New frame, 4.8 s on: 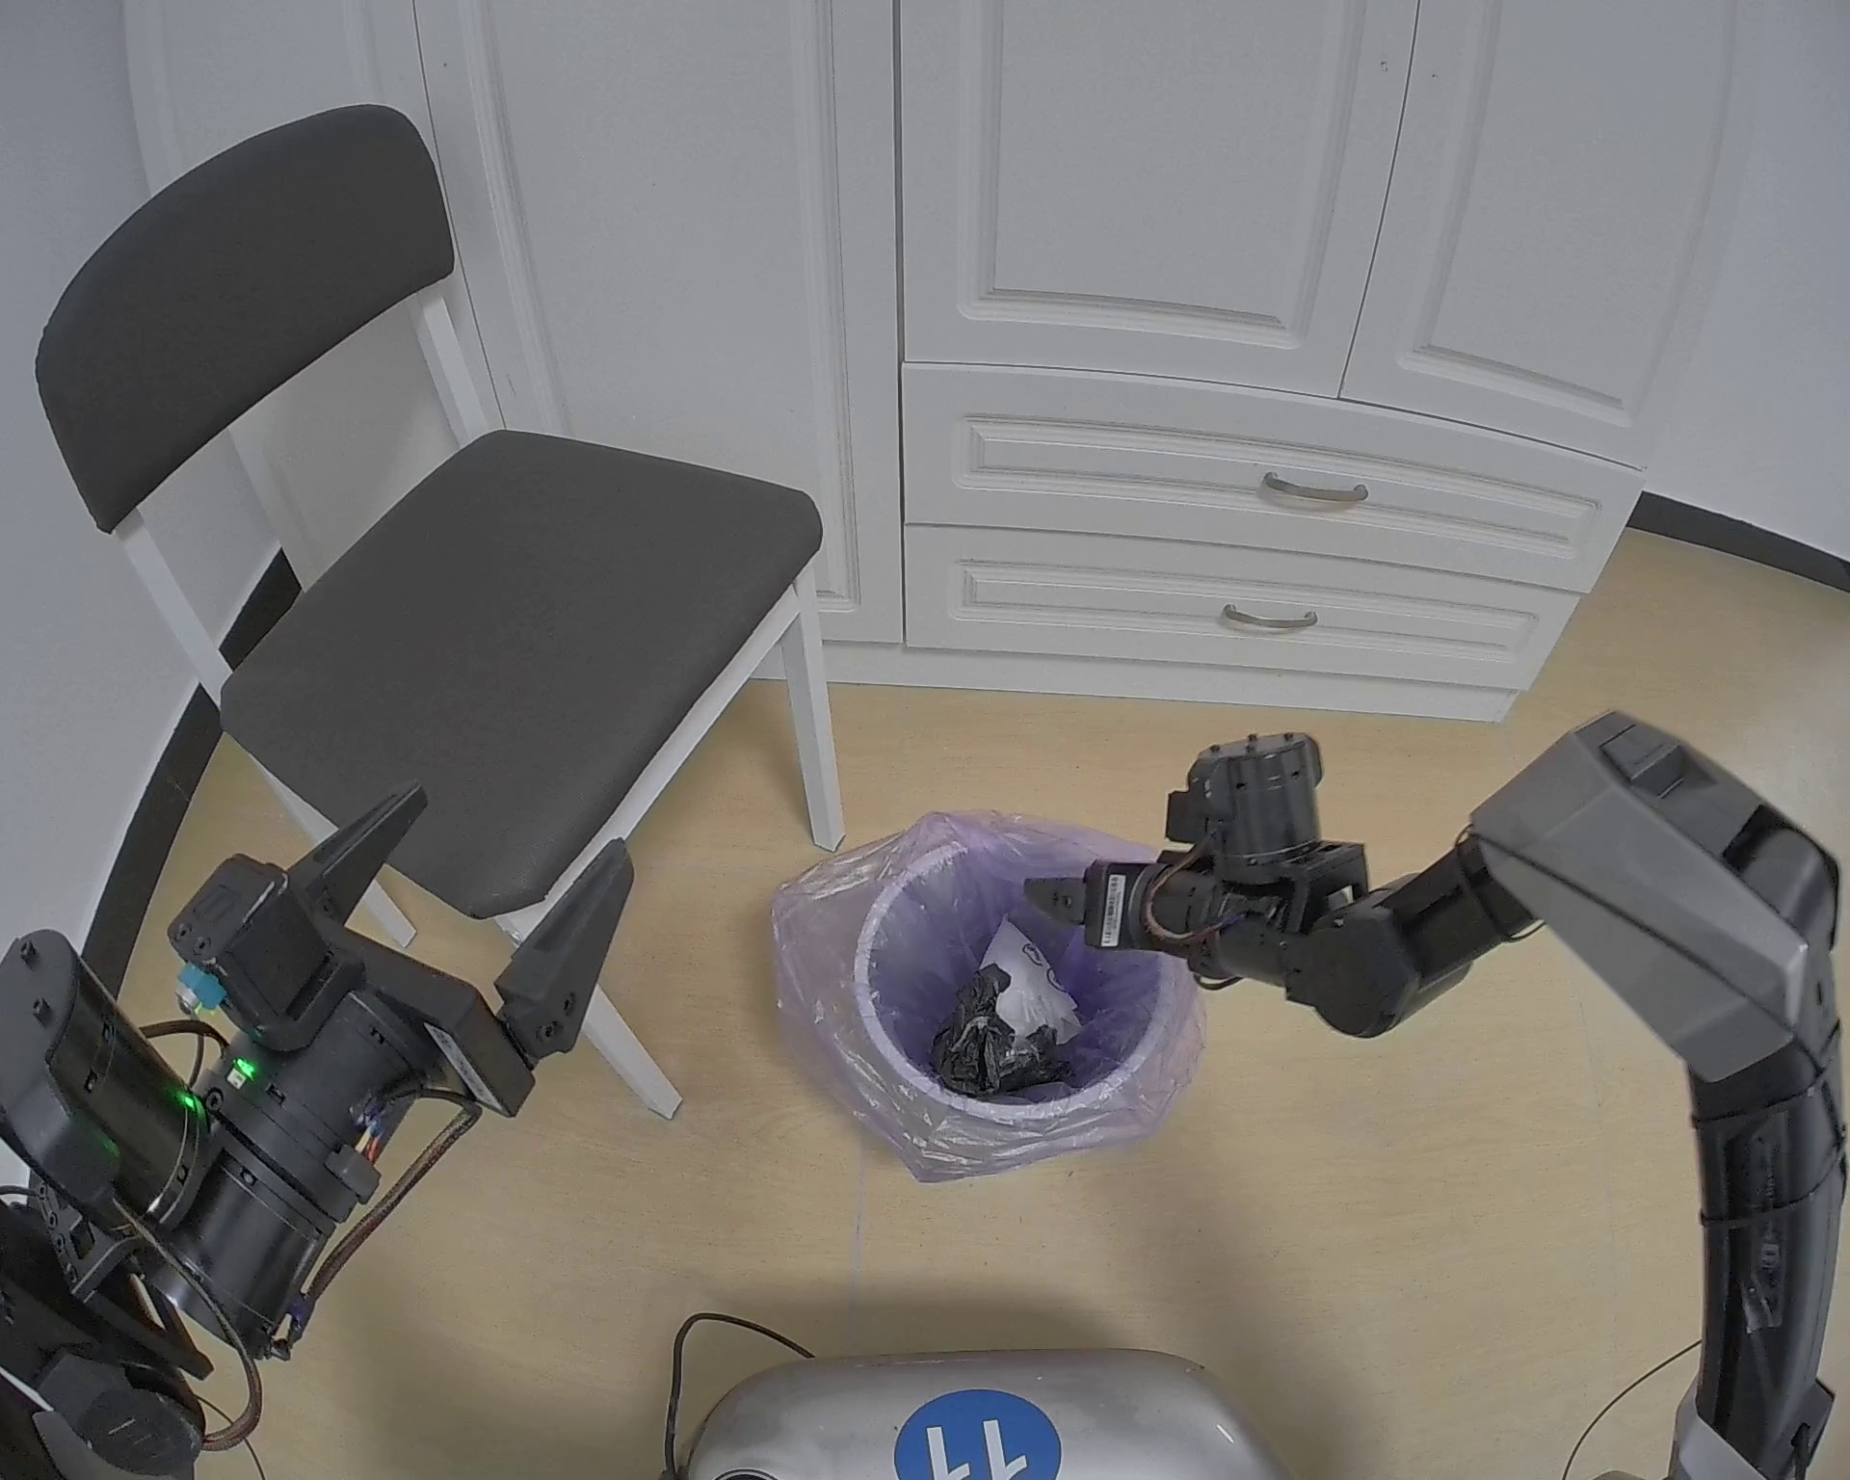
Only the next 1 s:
robot's left gripper: [415, 796]/[610, 850] [252, 753]/[419, 762] [57, 700]/[195, 664]
robot's right gripper: [1036, 886]/[1153, 888] [1318, 746]/[1444, 737] [1706, 594]/[1804, 628]

